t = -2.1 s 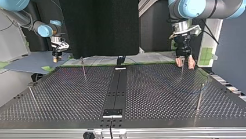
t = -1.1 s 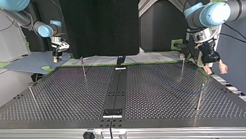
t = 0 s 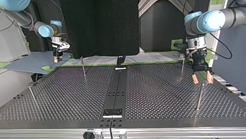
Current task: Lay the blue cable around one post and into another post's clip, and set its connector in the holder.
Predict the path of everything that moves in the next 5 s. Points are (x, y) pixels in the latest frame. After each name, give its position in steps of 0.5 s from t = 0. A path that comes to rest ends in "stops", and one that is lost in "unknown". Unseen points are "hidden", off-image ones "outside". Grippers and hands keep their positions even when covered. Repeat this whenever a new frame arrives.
blue cable with connector: (149, 70) (149, 70) (149, 70) (148, 69) (147, 68) (142, 67) (138, 68) (134, 70) (131, 71) stops
robot's left gripper: (202, 78) (209, 83) (207, 88) (209, 90) (209, 94) (206, 92) (205, 92) (203, 92) stops
robot's right gripper: (58, 60) (58, 60) (58, 60) (58, 60) (57, 61) (50, 62) (44, 64) (40, 67) (28, 73) (23, 74) (33, 71)

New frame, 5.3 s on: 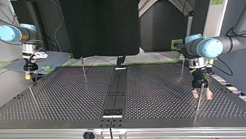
robot's right gripper: (31, 76) (30, 78) (28, 78) (28, 80) (31, 81) stops

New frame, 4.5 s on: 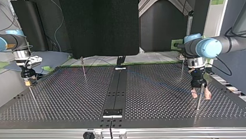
robot's left gripper: (200, 93) (200, 93) (200, 93) (200, 93) (200, 93) (200, 93) (200, 88) (200, 82) (199, 78) (205, 71) (224, 73)

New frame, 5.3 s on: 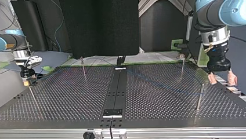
robot's left gripper: (220, 78) (213, 85) (208, 91) (207, 88) (202, 82) (200, 79) (200, 72) (201, 71) (201, 71) (203, 69) (203, 69)

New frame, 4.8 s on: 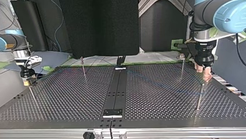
robot's left gripper: (203, 69) (203, 69) (203, 69) (200, 68) (181, 59) (165, 50) (157, 40) (151, 36) (146, 33) (136, 28) (129, 22)

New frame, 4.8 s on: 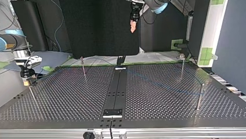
robot's left gripper: (133, 25) (125, 21) (128, 31) (131, 37) stops

